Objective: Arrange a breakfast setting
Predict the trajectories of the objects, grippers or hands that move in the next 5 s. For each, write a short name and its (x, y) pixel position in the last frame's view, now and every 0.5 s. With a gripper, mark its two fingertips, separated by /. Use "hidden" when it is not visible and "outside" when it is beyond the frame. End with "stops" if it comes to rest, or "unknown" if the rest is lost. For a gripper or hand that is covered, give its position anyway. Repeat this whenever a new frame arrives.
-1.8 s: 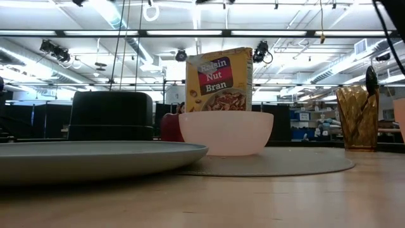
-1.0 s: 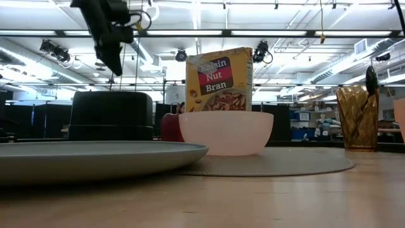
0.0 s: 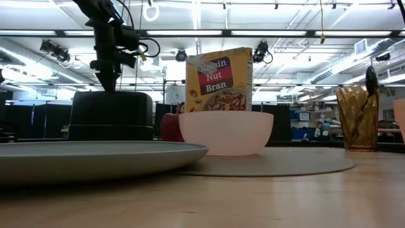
bagel half: hidden hidden (118, 91) (111, 71) (125, 35) (116, 10) (67, 21) (26, 82) (42, 135) (56, 146) (56, 148)
robot's left gripper: (113, 96)/(112, 97) (115, 96)/(114, 96) (115, 81)/(115, 81) (105, 61)/(106, 61) (115, 31)/(115, 30) (113, 6)/(113, 3) outside (16, 68)/(11, 64) (55, 119)/(53, 118) (77, 135)/(73, 131) (43, 26)/outside
robot's right gripper: outside outside outside outside/(228, 4) outside/(228, 5) outside outside outside outside outside outside

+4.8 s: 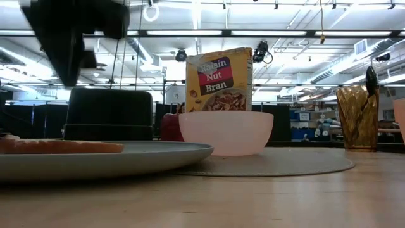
robot's left gripper: (67, 92)/(60, 80) outside outside outside outside outside outside outside outside outside outside
robot's right gripper: outside outside outside outside outside outside/(210, 0) outside/(209, 3) outside outside outside/(207, 12) outside/(186, 28)

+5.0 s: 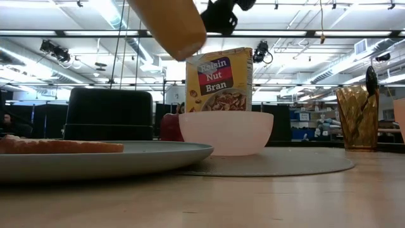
orange cup: (167, 15) (182, 24) (190, 28) (211, 14) (265, 5) (302, 38) (307, 94) (283, 109) (268, 122) (257, 127) (257, 127)
robot's left gripper: outside (181, 6)/(180, 5) (182, 7)/(182, 4) outside outside outside outside outside outside stops
robot's right gripper: outside/(186, 28) (180, 25)/(177, 60) (175, 27)/(174, 58) (187, 18)/(185, 51) outside/(248, 29) (283, 51)/(285, 65) (284, 104)/(294, 111) (263, 114)/(273, 120) (248, 125)/(258, 130) (240, 130)/(247, 132) (240, 132)/(248, 134)

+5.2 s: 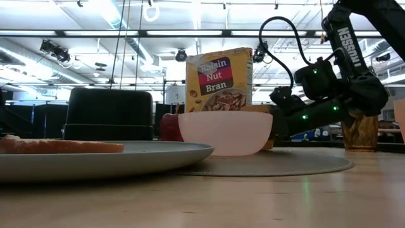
yellow Raisin Nut Bran cereal box: (218, 97) (218, 97) (218, 97) (218, 97) (218, 97) (218, 97) (217, 97) (218, 86) (222, 58) (227, 27) (236, 0)
robot's left gripper: outside outside outside outside outside outside outside outside outside (146, 6)/outside outside
robot's right gripper: (240, 136)/(247, 138) (254, 144)/(260, 145) (270, 146)/(273, 147) (292, 143)/(289, 141) (315, 71)/(307, 81) (264, 30)/(268, 40) (235, 73)/(243, 79) (223, 75)/(227, 78) (230, 42)/(230, 42) outside outside

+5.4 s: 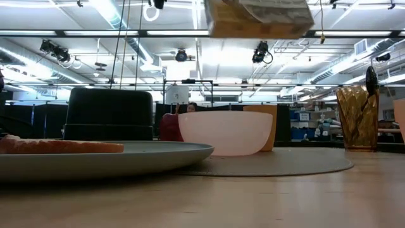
yellow Raisin Nut Bran cereal box: (253, 0) (252, 0) (249, 0) (236, 0) (225, 0) hidden hidden hidden hidden hidden hidden
robot's left gripper: outside outside outside outside outside outside outside outside outside outside (163, 6)/outside

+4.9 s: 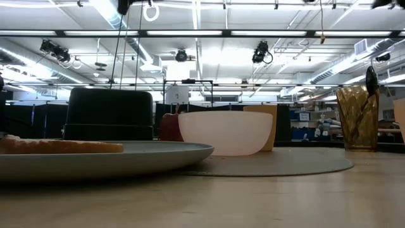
yellow Raisin Nut Bran cereal box: hidden (307, 0) (292, 11) (275, 30) (264, 38) (256, 44) (252, 45) (254, 46) stops
robot's left gripper: outside (160, 23)/(167, 9) (163, 39)/(172, 26) (161, 39)/(170, 26) (154, 46)/(163, 34) (151, 46)/(160, 33) (150, 45)/(158, 33) (155, 40)/(164, 26) outside (211, 6)/outside (215, 27)/(224, 14)
robot's right gripper: outside outside outside/(317, 4) (310, 3)/(302, 9) (301, 2)/(291, 7) (294, 2)/(283, 5) (289, 4)/(278, 6) (286, 7)/(277, 12) (285, 6)/(278, 13) (285, 7)/(278, 14) (282, 8)/(275, 15)

